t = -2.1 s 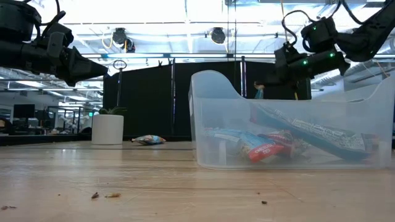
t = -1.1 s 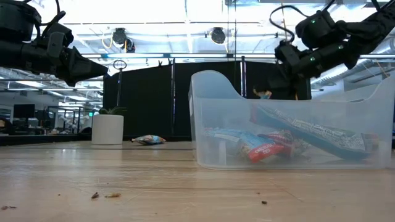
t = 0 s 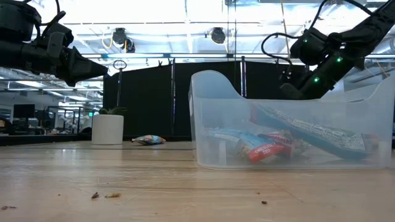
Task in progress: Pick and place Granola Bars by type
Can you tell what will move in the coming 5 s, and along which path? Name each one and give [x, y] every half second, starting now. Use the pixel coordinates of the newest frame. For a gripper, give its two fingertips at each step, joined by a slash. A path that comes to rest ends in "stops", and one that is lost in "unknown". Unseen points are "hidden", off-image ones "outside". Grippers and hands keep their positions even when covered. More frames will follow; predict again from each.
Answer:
robot's left gripper: [107, 72]/[107, 69] [107, 72]/[107, 69] [106, 78]/[105, 75] [105, 110]/[106, 107] [137, 103]/[144, 98] [139, 121]/[147, 121] [143, 134]/[151, 133] [140, 136]/[148, 135] [138, 138]/[145, 137] stops
robot's right gripper: [278, 118]/[278, 118] [269, 111]/[274, 112] [252, 88]/[255, 92] [250, 84]/[253, 87] stops

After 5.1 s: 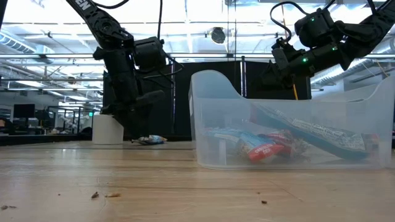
blue and white granola bar: [150, 140] [150, 140] [147, 140] [145, 140] [142, 140] [142, 140] [141, 138] [150, 128] [172, 102] [182, 71] [192, 39]
robot's left gripper: [138, 138]/[147, 138] [136, 142]/[144, 142] [139, 144]/[139, 144] [149, 121]/[149, 121] [150, 116]/[151, 115] [145, 133]/[155, 133] [138, 140]/[146, 141] [141, 140]/[142, 140] [170, 97]/[171, 97] [198, 56]/[198, 56] [186, 16]/[185, 16]
robot's right gripper: [249, 82]/[252, 86] [249, 82]/[252, 86] [249, 82]/[252, 86] [249, 82]/[252, 85] [249, 82]/[252, 85] [249, 81]/[252, 85] [249, 81]/[252, 85] [249, 81]/[252, 85] [248, 79]/[252, 83] [248, 78]/[251, 82] [242, 44]/[242, 50]

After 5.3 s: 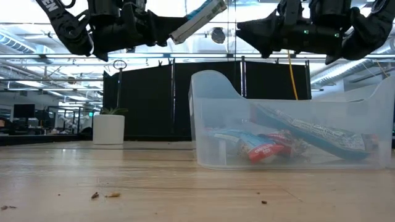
blue and white granola bar: [198, 20] [198, 27] [198, 31] [197, 32] [202, 43] [216, 61] [237, 79] [260, 101] [263, 118] [262, 127] [262, 128]
robot's left gripper: [185, 19]/[185, 19] [186, 29]/[186, 29] [187, 31]/[186, 31] [187, 32]/[187, 32] [187, 32]/[186, 31] [180, 24]/[178, 21] [173, 40]/[172, 37] [172, 50]/[171, 48] [172, 50]/[171, 47] [169, 42]/[168, 39] [145, 34]/[142, 31]
robot's right gripper: [237, 24]/[236, 31] [225, 15]/[225, 22] [220, 19]/[220, 24] [220, 22]/[220, 24] [220, 24]/[220, 24] [225, 58]/[225, 58] [242, 62]/[242, 62] [266, 83]/[266, 83] [278, 102]/[278, 102] [273, 99]/[277, 98] [272, 71]/[278, 75]

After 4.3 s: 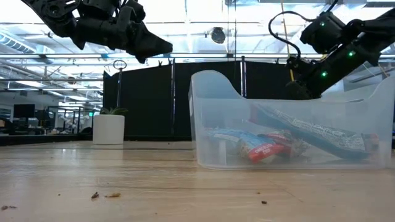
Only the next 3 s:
robot's left gripper: [172, 49]/[171, 46] [155, 36]/[153, 32] [126, 46]/[124, 43] [109, 56]/[107, 53] [107, 63]/[105, 61] [107, 60]/[105, 57] [107, 60]/[105, 57]
robot's right gripper: [281, 106]/[281, 106] [271, 82]/[276, 84] [278, 54]/[280, 59] [299, 47]/[299, 54] [299, 58]/[300, 64] stops

